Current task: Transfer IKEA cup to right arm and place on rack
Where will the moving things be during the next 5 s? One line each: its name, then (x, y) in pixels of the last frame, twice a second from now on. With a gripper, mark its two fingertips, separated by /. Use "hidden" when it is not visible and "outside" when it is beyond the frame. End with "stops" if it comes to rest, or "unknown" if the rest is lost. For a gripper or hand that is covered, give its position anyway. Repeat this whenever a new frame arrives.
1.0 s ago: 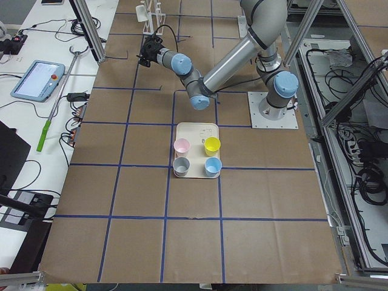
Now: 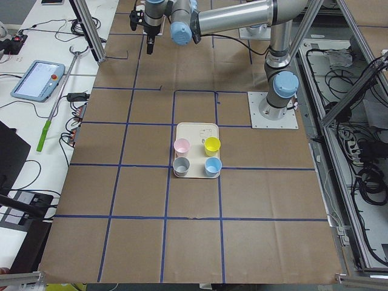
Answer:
robot's left gripper: (151, 53)/(152, 38) (172, 46)/(174, 33) (182, 47)/(183, 34) (179, 48)/(180, 36) (179, 48)/(180, 35) (179, 47)/(180, 35) (179, 47)/(181, 35) (179, 49)/(181, 37) stops

